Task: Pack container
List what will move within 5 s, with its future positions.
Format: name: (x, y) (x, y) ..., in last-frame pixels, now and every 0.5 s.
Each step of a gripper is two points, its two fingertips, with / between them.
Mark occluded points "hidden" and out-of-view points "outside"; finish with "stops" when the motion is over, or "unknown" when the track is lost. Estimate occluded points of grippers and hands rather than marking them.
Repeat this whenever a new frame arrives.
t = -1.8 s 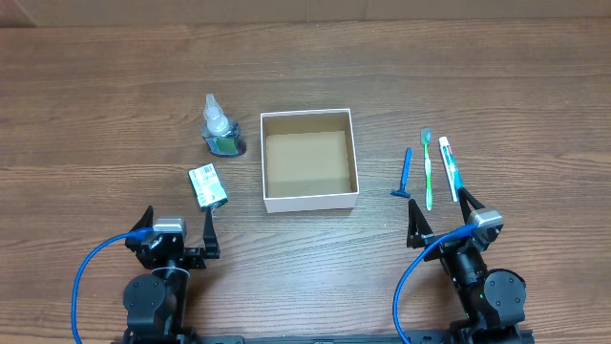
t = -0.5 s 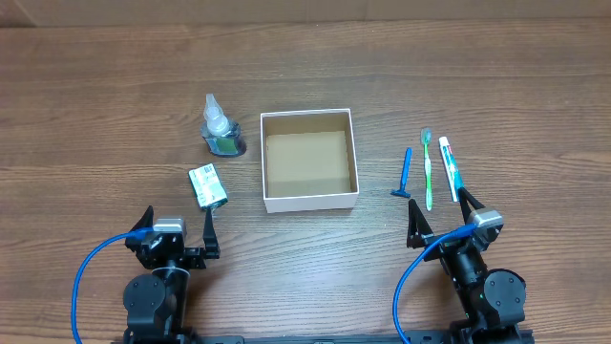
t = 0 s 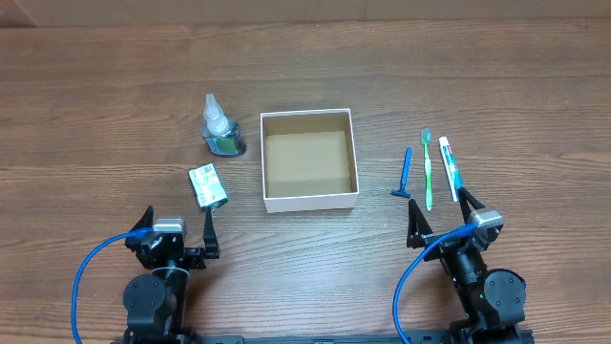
robot's left gripper: (154, 209)/(207, 209) (156, 208)/(209, 210) (150, 200)/(206, 204) (142, 154)/(201, 151) (167, 144)/(219, 139) (191, 147)/(242, 141) (202, 133)/(249, 130) (194, 122)/(228, 122) (203, 114)/(228, 114) (209, 110)/(222, 110) (209, 110)/(221, 111)

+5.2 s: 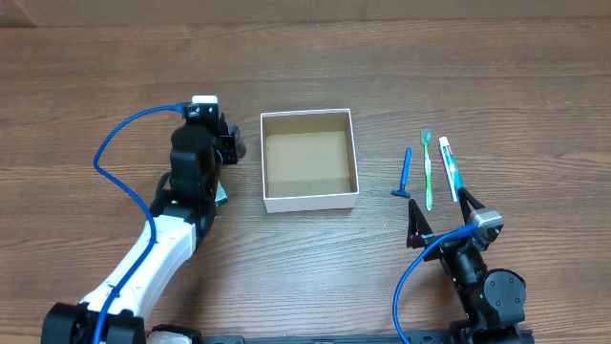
clear pump bottle with green label: (221, 131) (226, 119) (250, 106) (294, 112) (294, 117) (286, 124) (284, 125) stops
robot's left gripper: (208, 115)/(220, 115) (206, 85)/(220, 86) (227, 60)/(241, 61) (273, 75)/(287, 75) (277, 93)/(289, 92) (276, 104)/(287, 103) (274, 103)/(286, 102) (274, 104)/(285, 103) (272, 106)/(289, 105) (265, 104)/(294, 103) (199, 90)/(249, 84)

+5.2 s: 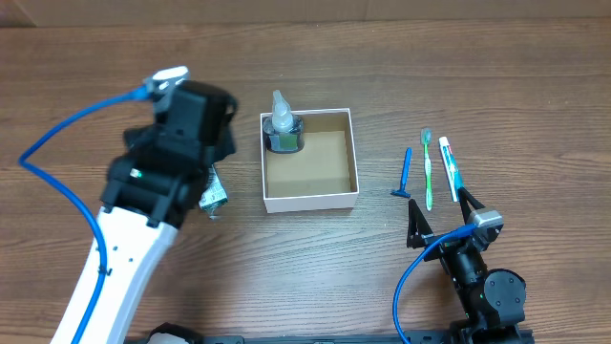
small green and white packet: (208, 187) (208, 187) (208, 187) (208, 187) (208, 187) (212, 187) (211, 187) (203, 170) (225, 159) (265, 151) (297, 146)
robot's left gripper: (150, 137)/(209, 122) (173, 207)/(216, 183) (188, 203)/(225, 182) (193, 190)/(223, 174) (199, 184)/(230, 170) (199, 193)/(229, 179) (203, 192)/(225, 182) (199, 189)/(217, 181) (209, 130)/(231, 123) (271, 132)/(296, 128) (284, 144)/(309, 140)

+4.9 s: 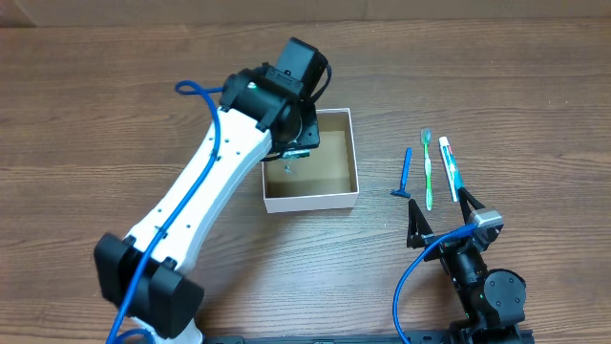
small green and white packet: (297, 144) (295, 151) (293, 158) (288, 168) (283, 176) stops
robot's left gripper: (283, 141)/(308, 137) (284, 155)/(308, 153) (280, 158)/(304, 156) (274, 158)/(307, 155) (262, 164)/(278, 162) (242, 162)/(244, 162) (214, 157)/(217, 157) (170, 158)/(218, 147) (163, 144)/(210, 134) stops

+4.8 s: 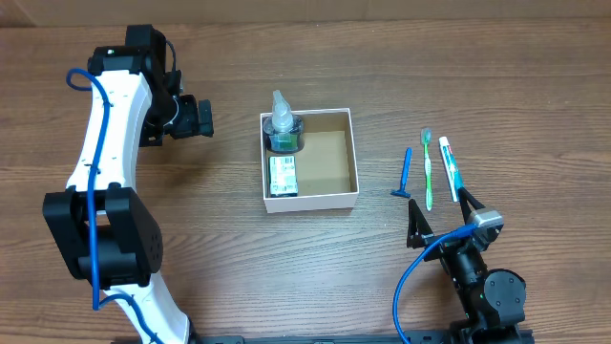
robot's right gripper: (412, 201)/(459, 190) (412, 201)/(459, 190) (419, 197)/(464, 186) (426, 174)/(477, 174) (395, 148)/(442, 155) (395, 160)/(426, 166) (398, 165)/(425, 171) (395, 169)/(418, 173) (393, 169)/(416, 171) (396, 173)/(410, 175) (406, 176)/(409, 176)

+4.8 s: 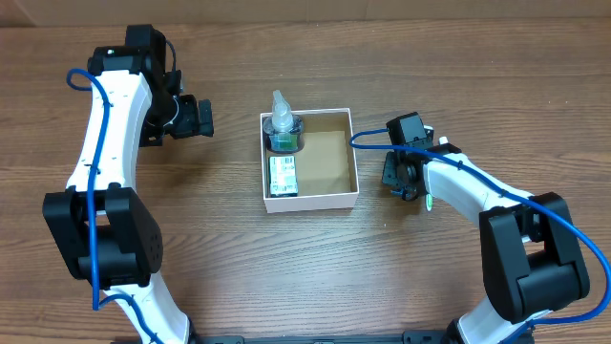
blue razor: (404, 174) (409, 161) (408, 152) (367, 162) hidden hidden (314, 178) stops
robot's right gripper: (400, 175)/(408, 176) (410, 178)/(412, 179) (413, 145)/(416, 145) (359, 165)/(361, 165) (320, 162)/(322, 162) (301, 170)/(330, 166) (367, 155)/(403, 154) (434, 151)/(468, 160) (420, 165)/(449, 169) (415, 173)/(440, 175) (416, 172)/(439, 174)

